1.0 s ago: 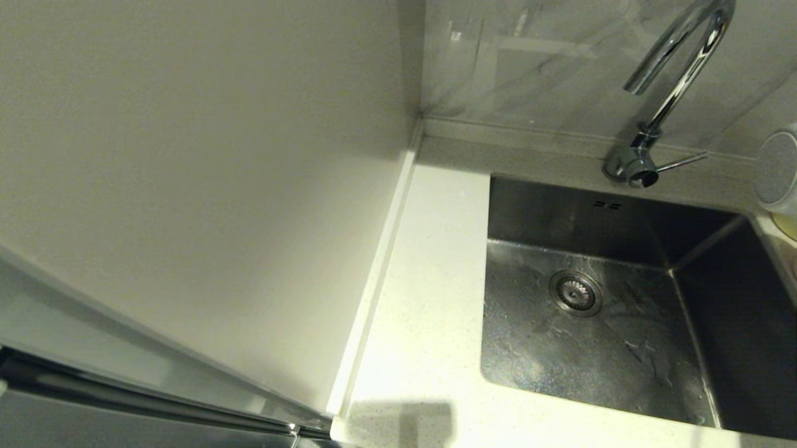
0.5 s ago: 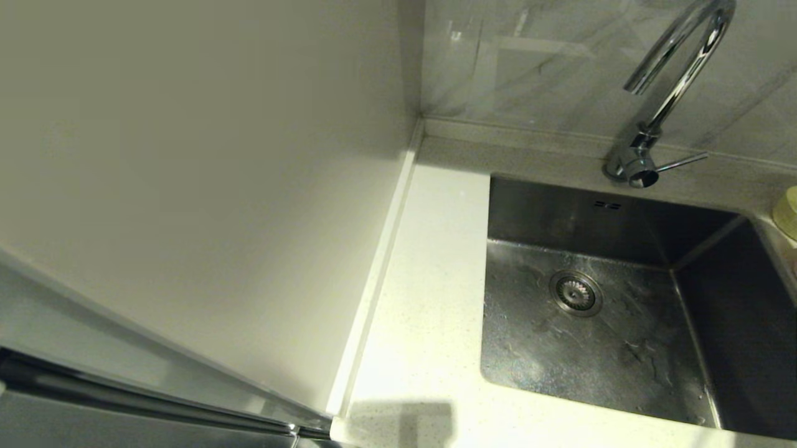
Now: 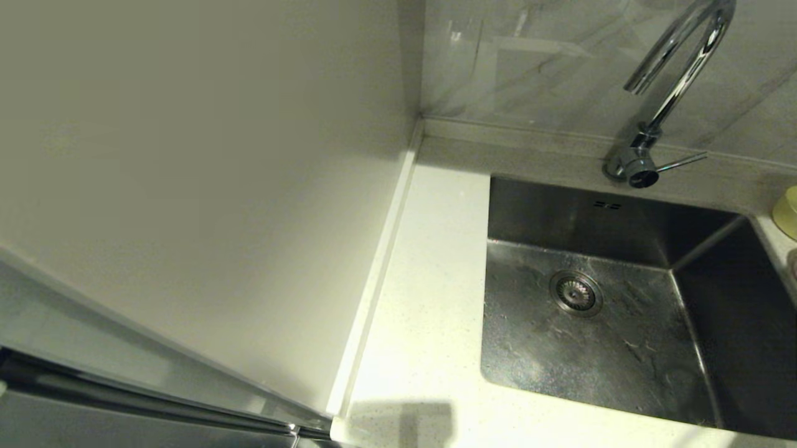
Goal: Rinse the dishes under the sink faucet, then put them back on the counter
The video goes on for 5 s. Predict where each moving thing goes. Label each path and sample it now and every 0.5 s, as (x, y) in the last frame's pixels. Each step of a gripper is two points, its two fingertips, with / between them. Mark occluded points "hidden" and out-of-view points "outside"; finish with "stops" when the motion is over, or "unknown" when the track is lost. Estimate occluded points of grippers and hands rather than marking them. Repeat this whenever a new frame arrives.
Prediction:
robot's right gripper: outside outside outside outside outside outside outside outside (778, 224)/outside outside outside

